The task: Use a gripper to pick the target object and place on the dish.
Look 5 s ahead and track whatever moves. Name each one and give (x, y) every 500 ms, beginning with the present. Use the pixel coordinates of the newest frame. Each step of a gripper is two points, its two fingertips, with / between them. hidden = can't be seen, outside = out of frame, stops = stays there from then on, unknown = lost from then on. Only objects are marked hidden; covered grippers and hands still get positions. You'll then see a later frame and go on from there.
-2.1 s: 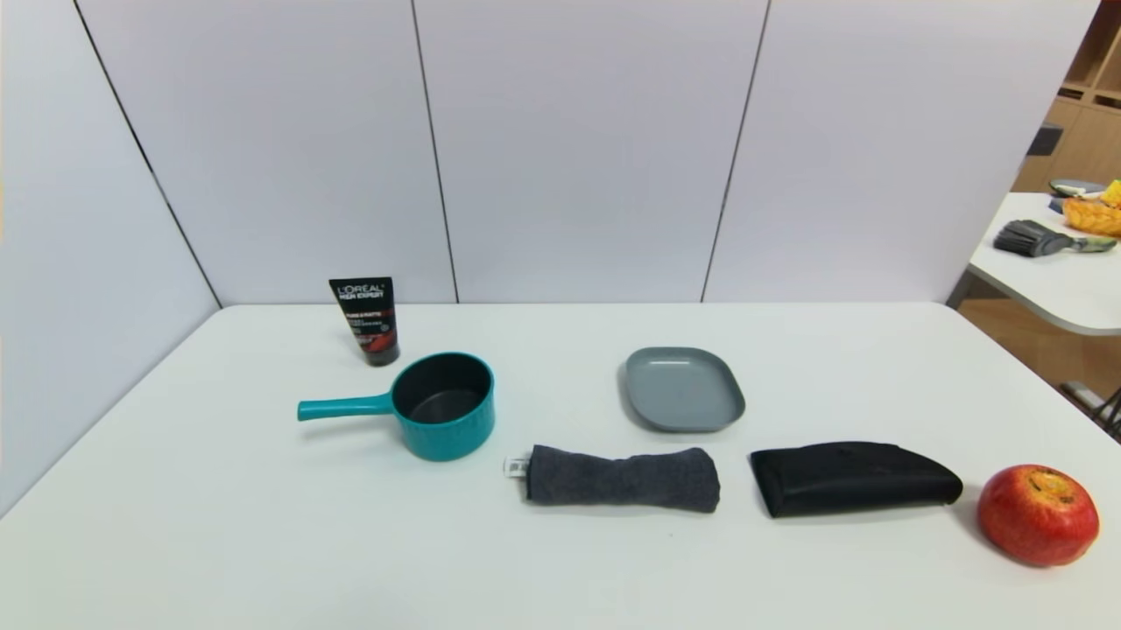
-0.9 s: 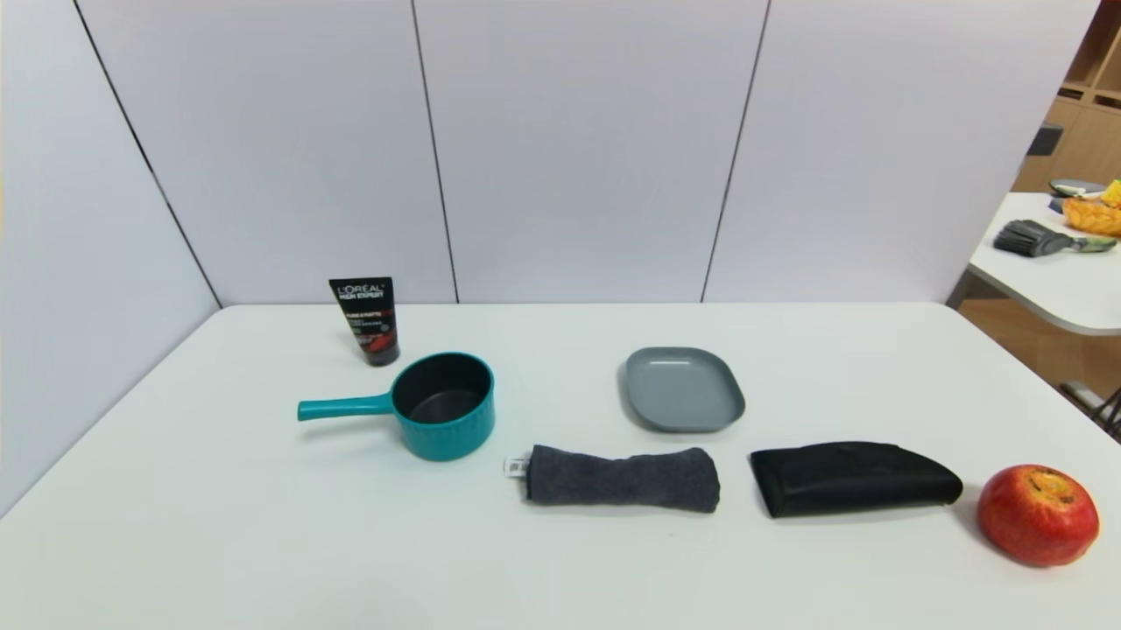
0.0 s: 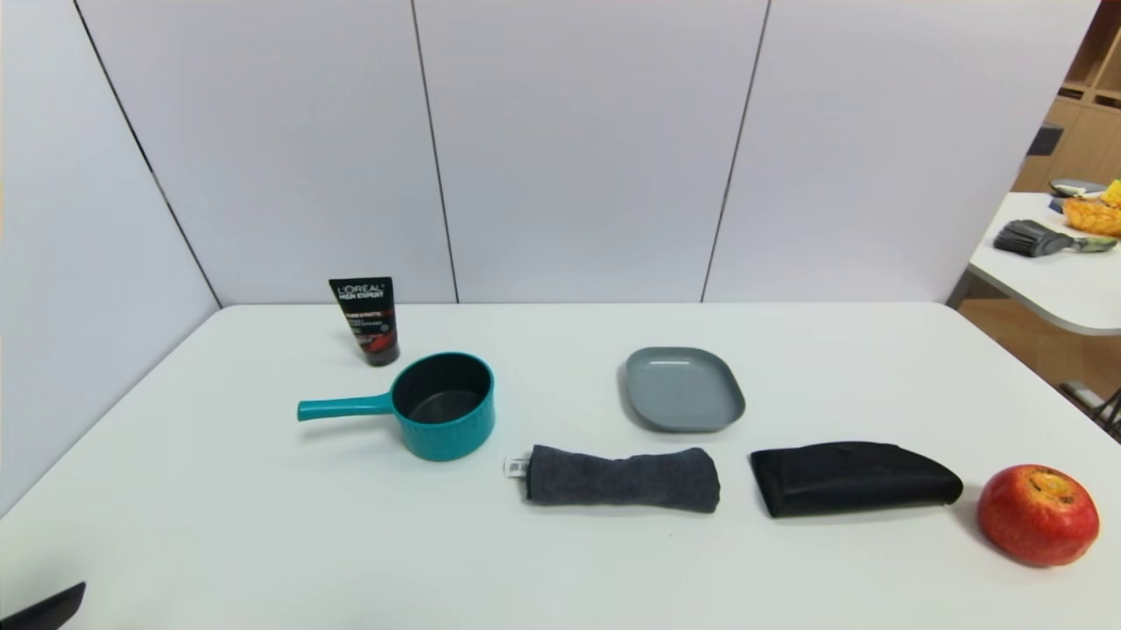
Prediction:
teal saucepan: (427, 406) (427, 406) (427, 406) (427, 406) (427, 406) (427, 406) (429, 401) (436, 383) (444, 364) (485, 342) (584, 314)
robot's left gripper: outside/(60, 588) (179, 343)/(246, 437) (389, 334)/(410, 424) (441, 373)/(444, 457) (448, 407)/(447, 487) (449, 419)/(448, 497) (450, 433)/(449, 486) (450, 456)/(450, 461) (453, 438)/(453, 443) (510, 366)/(510, 371) (621, 346)/(621, 351)

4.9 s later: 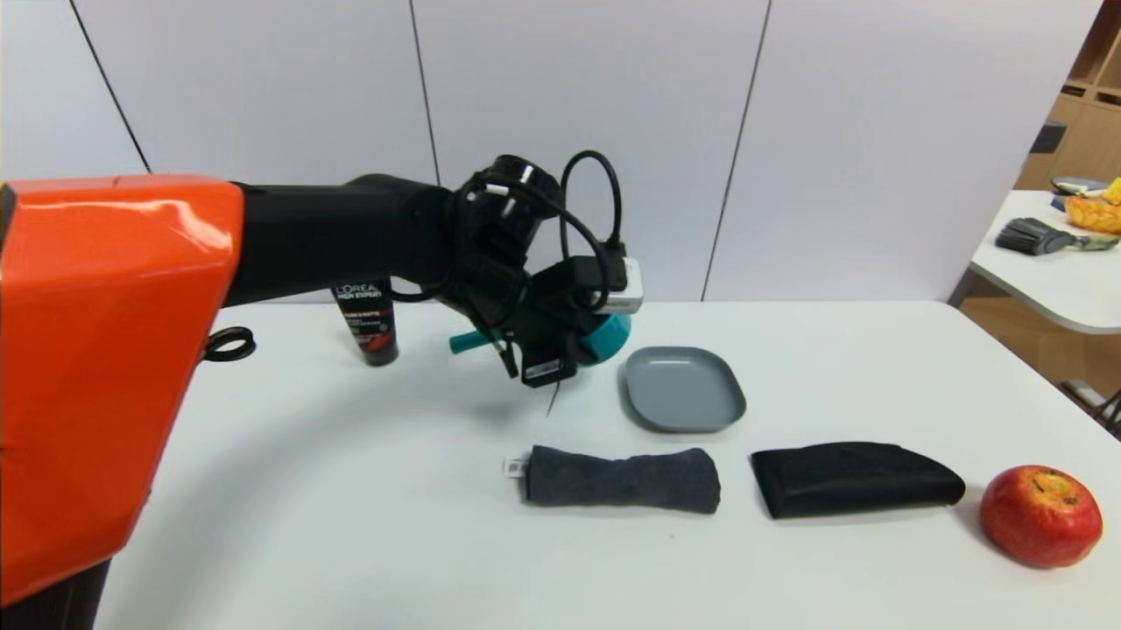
teal saucepan: (567, 320) (630, 296) (655, 324) (658, 347) (654, 354) (664, 364) (673, 371) stops
robot's left gripper: (596, 352)/(597, 357) (669, 329)/(670, 334) (692, 361)/(693, 366) (688, 383)/(689, 388) (684, 391)/(685, 396) (681, 373)/(688, 416) (673, 325)/(685, 397) (451, 257)/(466, 356) (144, 454)/(200, 559) outside/(88, 559) outside

